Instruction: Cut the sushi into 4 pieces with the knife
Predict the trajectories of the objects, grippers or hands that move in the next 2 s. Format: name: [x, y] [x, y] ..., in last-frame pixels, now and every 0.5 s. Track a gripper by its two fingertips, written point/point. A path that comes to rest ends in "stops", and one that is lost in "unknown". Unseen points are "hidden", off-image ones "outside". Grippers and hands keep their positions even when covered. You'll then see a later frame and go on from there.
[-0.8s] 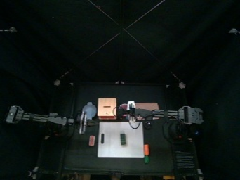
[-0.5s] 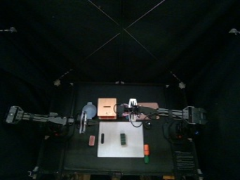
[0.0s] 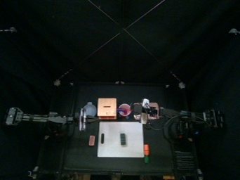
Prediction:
red knife: [124, 110] [122, 115] [120, 120] stops
left gripper: [99, 118]/[99, 120] [104, 115]/[104, 122] [108, 112]/[109, 123] [111, 114]/[112, 122] [114, 118]/[114, 120]
right gripper: [129, 109]/[129, 110] [130, 114]/[130, 116] [131, 119]/[131, 120] stops

